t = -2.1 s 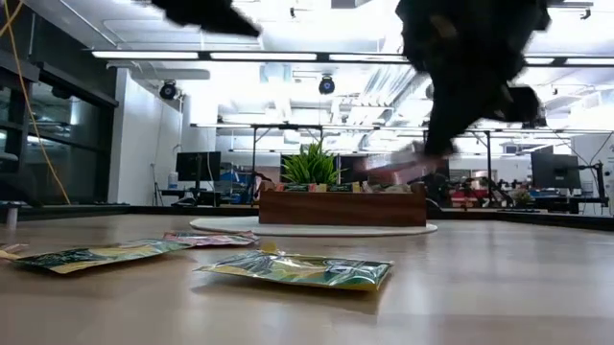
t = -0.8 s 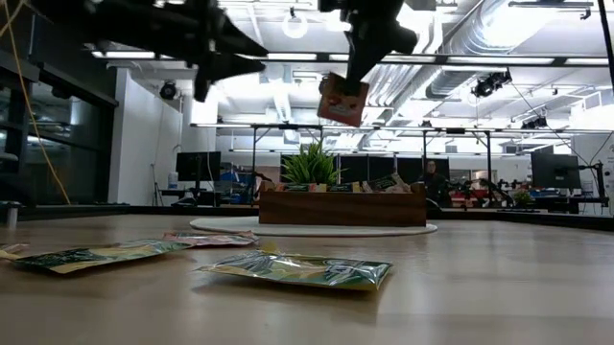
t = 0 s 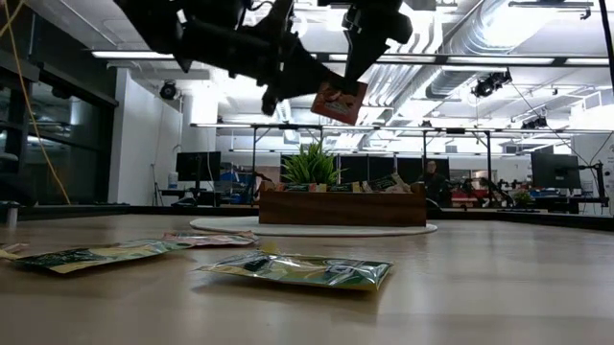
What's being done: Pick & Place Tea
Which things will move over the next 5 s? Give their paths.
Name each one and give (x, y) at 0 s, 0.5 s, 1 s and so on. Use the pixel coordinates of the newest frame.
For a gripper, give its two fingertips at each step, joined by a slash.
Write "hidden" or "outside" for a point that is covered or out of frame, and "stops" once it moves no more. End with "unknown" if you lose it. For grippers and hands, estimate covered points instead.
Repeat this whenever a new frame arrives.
red tea packet: (339, 99) (339, 99) (337, 99) (335, 102) (324, 124) (303, 146) (295, 158) (299, 175) (298, 194) (296, 202) (296, 202)
robot's left gripper: (332, 87)/(335, 77) (333, 85)/(337, 76) (333, 85)/(336, 78) (334, 84)/(334, 84) (322, 108)/(322, 108) (301, 126)/(301, 126) (291, 137)/(291, 137) (303, 154)/(303, 154) (298, 165)/(298, 164) (298, 164)/(302, 157) (282, 138)/(284, 134)
robot's right gripper: (349, 86)/(349, 86) (348, 86)/(348, 86) (347, 86)/(347, 86) (347, 86)/(347, 86) (379, 72)/(382, 72) (410, 54)/(415, 55) (415, 61)/(421, 61) (414, 63)/(420, 65) (414, 62)/(421, 65) (411, 61)/(417, 64) (349, 81)/(360, 98)

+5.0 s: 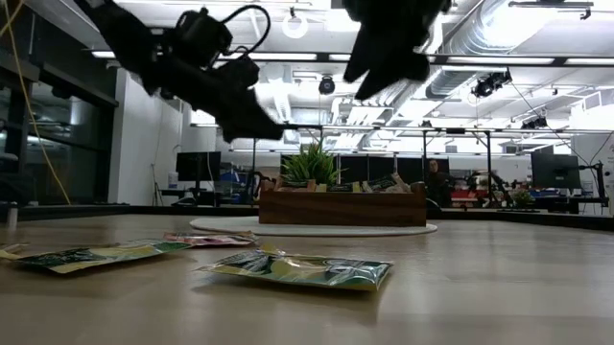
red tea packet: (210, 239) (210, 239) (210, 239) (210, 239) (214, 239) (219, 240) (233, 240) (248, 230) (246, 228) (289, 195) (362, 123)
robot's left gripper: (282, 138)/(284, 134) (230, 152)/(230, 152) (185, 200)/(185, 200) (173, 205)/(173, 205) (158, 244)/(158, 244) (169, 246)/(169, 246) (178, 258)/(178, 258) (184, 256)/(184, 256) (184, 256)/(184, 256) (178, 258)/(178, 258) (241, 175)/(241, 175)
robot's right gripper: (349, 81)/(360, 98) (320, 95)/(333, 121) (308, 116)/(329, 145) (293, 165)/(317, 194) (279, 163)/(303, 194) (282, 197)/(312, 229) (267, 219)/(299, 253) (234, 232)/(268, 264) (256, 254)/(258, 256) (278, 210)/(278, 211) (352, 113)/(352, 113)

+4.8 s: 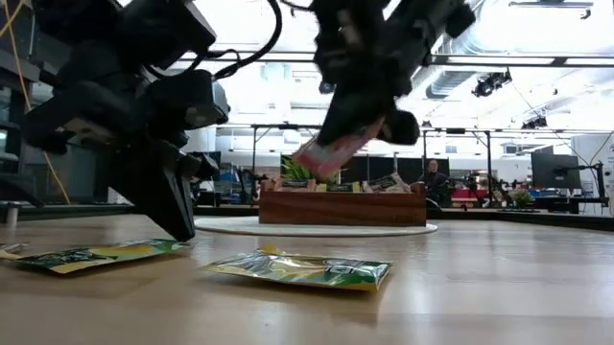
red tea packet: (338, 147) (398, 87) (375, 48) (365, 43) (361, 42) (361, 42) (361, 40) (357, 35) (353, 32) (353, 33) (352, 45)
robot's left gripper: (186, 243)/(186, 243) (308, 77)/(308, 77) (348, 26)/(348, 25) (356, 27)/(353, 11) (356, 28)/(355, 13) (355, 21)/(355, 21) (355, 20)/(355, 19) (359, 10)/outside (358, 2)/outside outside outside
robot's right gripper: (322, 148)/(323, 149) (385, 92)/(385, 92) (361, 42)/(361, 42) (358, 47)/(358, 47) (348, 41)/(348, 41) (347, 46)/(347, 46) (347, 46)/(347, 46) (341, 38)/(341, 38) (338, 37)/(338, 37) (338, 40)/(338, 40) (374, 74)/(374, 74)

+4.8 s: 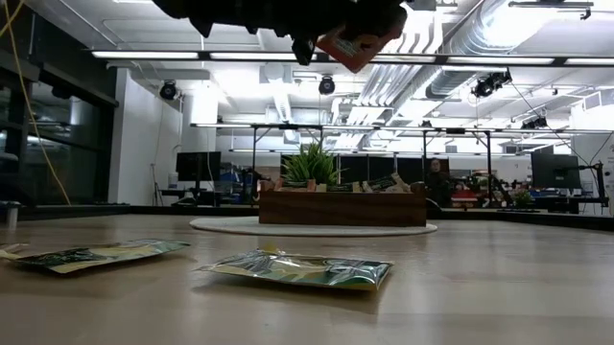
red tea packet: (357, 37) (345, 58) (334, 78) (323, 103) (312, 134) (302, 166) (296, 182) (295, 188) (293, 194) stops
robot's left gripper: outside outside (298, 48)/(298, 48) (235, 51)/(235, 51) (229, 57)/(229, 57) (229, 58)/(229, 58) (228, 59)/(228, 59) (228, 59)/(228, 59) (219, 66)/(219, 66) (202, 104)/(202, 104) (154, 126)/(154, 126)
robot's right gripper: (355, 56)/(355, 56) (384, 82)/(384, 82) (350, 77)/(350, 77) (292, 106)/(292, 106) (289, 156)/(289, 156) (291, 181)/(291, 181) (290, 180)/(289, 180) (292, 179)/(289, 180) (303, 127)/(301, 130) (340, 80)/(335, 90) (285, 75)/(283, 91)

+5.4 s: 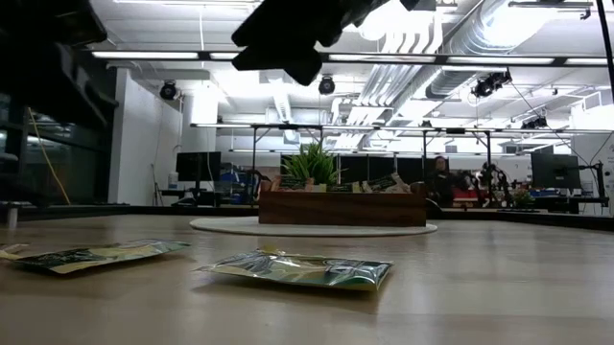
pale orange tea packet: (3, 251) (3, 251) (3, 251) (3, 251) (3, 251) (4, 251) (21, 247) (47, 241) (60, 238) (61, 238) (51, 236)
robot's left gripper: (104, 129)/(104, 129) (31, 154)/(31, 154) outside outside outside outside outside outside outside outside/(7, 241) (6, 262)/(26, 248)
robot's right gripper: (236, 40)/(235, 63) (178, 39)/(178, 40) (50, 59)/(50, 60) outside outside outside (51, 274)/(51, 274) (101, 277)/(101, 277) (120, 284)/(120, 284) (115, 281)/(115, 281) (91, 264)/(91, 264)

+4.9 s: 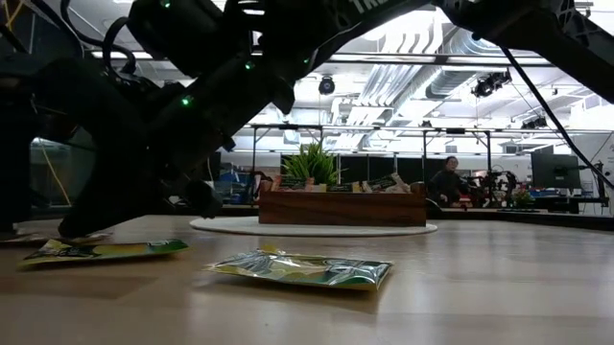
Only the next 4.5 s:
pale orange tea packet: (52, 237) (48, 235) (47, 236) (48, 236) (63, 227) (95, 192) (116, 159) (123, 158) (128, 155) (129, 155)
robot's left gripper: (3, 260)/(23, 246) (10, 263)/(30, 249) (12, 262)/(17, 259) (15, 260)/(15, 260) (45, 240)/(45, 240) (90, 185)/(90, 185) (109, 157)/(109, 157) (117, 153)/(117, 153) (123, 147)/(123, 147) (124, 147)/(124, 147)
robot's right gripper: (95, 267)/(95, 267) (88, 262)/(88, 262) (85, 260)/(85, 260) (86, 258)/(86, 258) (137, 223)/(137, 223) (158, 122)/(158, 122) (149, 94)/(150, 96) (154, 79)/(166, 112) (137, 91)/(151, 126) (120, 94)/(131, 124)

